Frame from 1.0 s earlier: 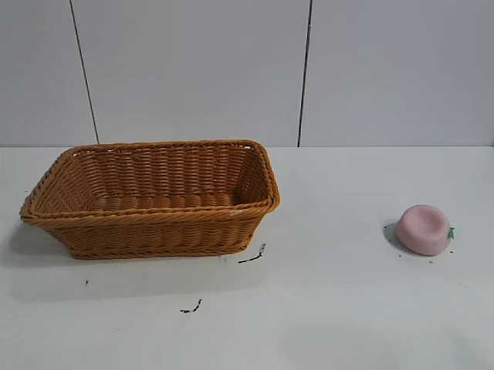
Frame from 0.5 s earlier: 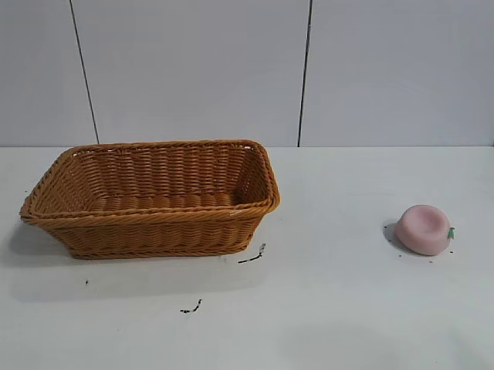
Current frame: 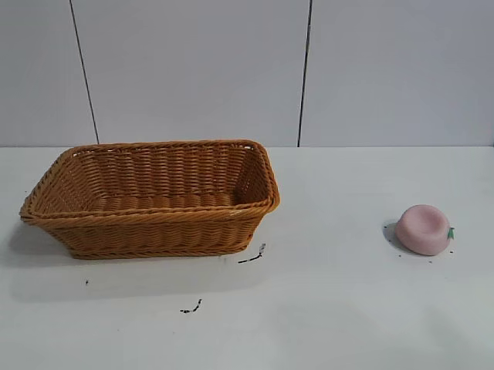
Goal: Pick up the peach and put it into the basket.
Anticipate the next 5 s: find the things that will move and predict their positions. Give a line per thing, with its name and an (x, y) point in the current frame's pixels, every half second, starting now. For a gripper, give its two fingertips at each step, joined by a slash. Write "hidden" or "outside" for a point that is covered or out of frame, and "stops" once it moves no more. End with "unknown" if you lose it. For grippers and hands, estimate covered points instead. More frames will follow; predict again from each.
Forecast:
pink peach: (424, 230) (424, 230) (424, 230) (424, 230) (424, 230) (424, 230) (425, 224) (411, 196) (336, 122) (266, 75) (213, 137)
black robot gripper: outside outside (446, 145)/(492, 146) (410, 194)/(486, 194) (400, 211)/(474, 210) (390, 227)/(462, 226) (395, 230)/(450, 224) (402, 201)/(427, 187) (327, 127)/(352, 109) (256, 81)/(281, 62) (202, 147)/(229, 130)

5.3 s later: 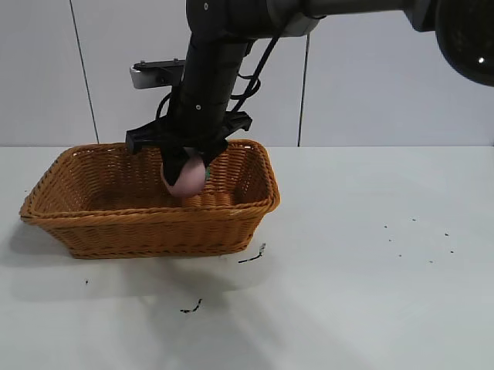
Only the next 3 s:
pink peach: (184, 172) (176, 195) stops
black robot gripper: (171, 184)/(199, 169) (165, 132)/(228, 121) (265, 86)/(328, 82) (365, 71)/(430, 72) (418, 46)/(479, 50) (443, 23)/(492, 27) outside

